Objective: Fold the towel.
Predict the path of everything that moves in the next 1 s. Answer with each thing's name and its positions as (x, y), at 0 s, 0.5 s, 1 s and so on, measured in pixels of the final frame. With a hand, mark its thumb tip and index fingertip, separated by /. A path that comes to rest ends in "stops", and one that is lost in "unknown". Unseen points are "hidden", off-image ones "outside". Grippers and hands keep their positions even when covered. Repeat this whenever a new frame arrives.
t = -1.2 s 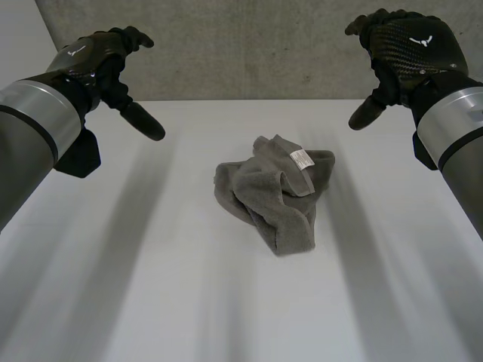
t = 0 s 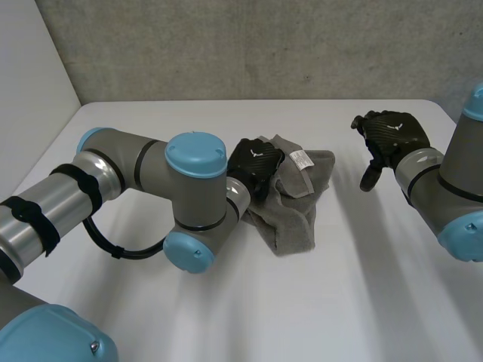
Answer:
gray towel: (275, 190) (259, 195) (238, 210)
left hand: (260, 198)/(273, 178) (198, 198)/(205, 178) (161, 223)/(167, 198)
right hand: (365, 188)/(353, 127) (339, 233)/(313, 180) (289, 269)/(263, 232)

